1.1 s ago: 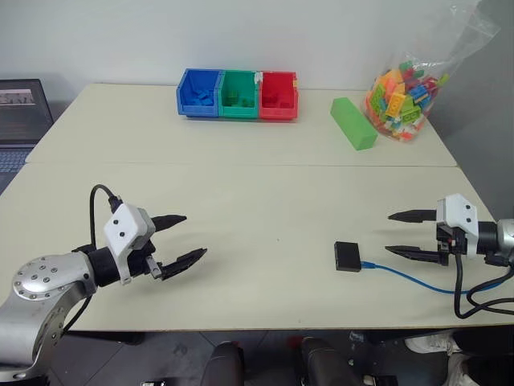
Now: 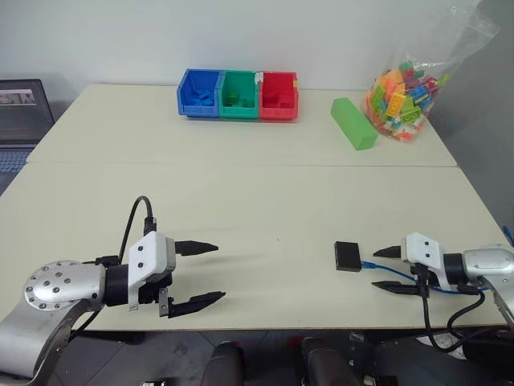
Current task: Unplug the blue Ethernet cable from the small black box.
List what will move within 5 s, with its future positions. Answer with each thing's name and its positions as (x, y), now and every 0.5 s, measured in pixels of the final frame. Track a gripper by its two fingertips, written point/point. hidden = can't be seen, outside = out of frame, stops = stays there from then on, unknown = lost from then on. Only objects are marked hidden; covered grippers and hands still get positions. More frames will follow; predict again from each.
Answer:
small black box: (348, 257) (332, 242) (312, 225) (279, 207) (253, 203) (238, 200) (240, 206) (246, 222) (246, 224) stops
blue Ethernet cable: (447, 285) (436, 269) (422, 249) (395, 233) (371, 231) (356, 230) (356, 232) stops
left gripper: (218, 249)/(226, 294) (219, 237)/(228, 274) (217, 221)/(230, 250) (224, 203)/(236, 220) (233, 198)/(241, 209) (239, 196)/(243, 203) (242, 202)/(245, 208) (247, 217)/(251, 224) (247, 219)/(251, 226) stops
right gripper: (373, 255)/(371, 283) (353, 241)/(353, 262) (331, 226)/(331, 237) (300, 209)/(300, 214) (275, 203)/(277, 209) (261, 199)/(262, 207) (267, 202)/(267, 214) (287, 207)/(284, 234) (274, 216)/(270, 238) (262, 226)/(256, 242) (262, 230)/(257, 244)

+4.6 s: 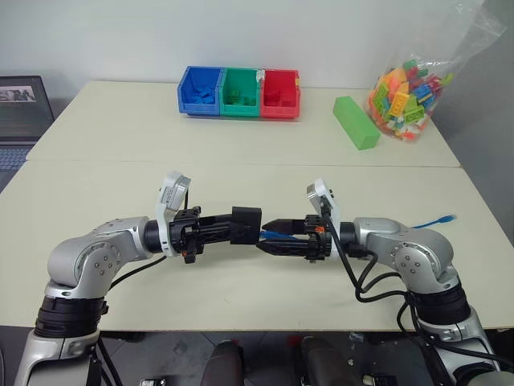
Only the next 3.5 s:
small black box: (246, 226) (246, 228) (246, 230) (238, 234) (228, 225) (209, 202) (173, 183) (170, 188)
blue Ethernet cable: (358, 235) (357, 236) (357, 236) (359, 238) (369, 232) (376, 225) stops
left gripper: (247, 220)/(251, 228) (248, 223)/(251, 230) (248, 225)/(251, 233) (239, 229)/(243, 236) (230, 220)/(234, 228) (210, 197)/(215, 204) (173, 177)/(182, 184) (161, 190)/(184, 197)
right gripper: (261, 227)/(255, 244) (262, 231)/(258, 244) (264, 236)/(261, 243) (277, 224)/(274, 229) (302, 188)/(302, 192) (299, 175)/(294, 186) (275, 183)/(265, 203) (270, 191)/(261, 212)

